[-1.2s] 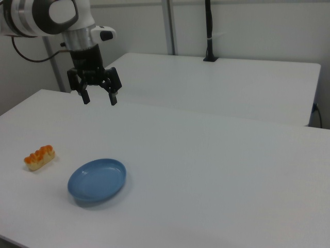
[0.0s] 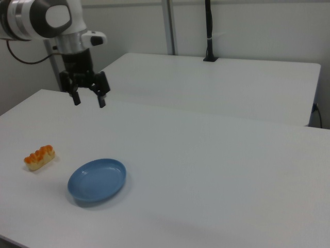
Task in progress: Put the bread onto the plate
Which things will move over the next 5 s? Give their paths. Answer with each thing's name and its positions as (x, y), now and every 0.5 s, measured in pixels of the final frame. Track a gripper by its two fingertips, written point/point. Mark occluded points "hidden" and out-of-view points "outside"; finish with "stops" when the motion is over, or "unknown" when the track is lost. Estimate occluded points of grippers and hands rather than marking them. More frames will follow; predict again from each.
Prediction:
bread with orange top: (40, 158) (40, 158) (40, 158) (40, 156) (40, 152) (66, 145) (90, 149) (98, 168) (98, 171) (98, 174) (98, 176)
gripper: (102, 107)/(79, 105) (62, 120)/(46, 117) (41, 144)/(27, 139) (44, 158)/(30, 154) (41, 160)/(37, 159) (64, 142)/(60, 142) (103, 153)/(98, 153) (101, 172)/(96, 171) (104, 177)/(92, 176) (109, 165)/(89, 163) (103, 119)/(83, 117)

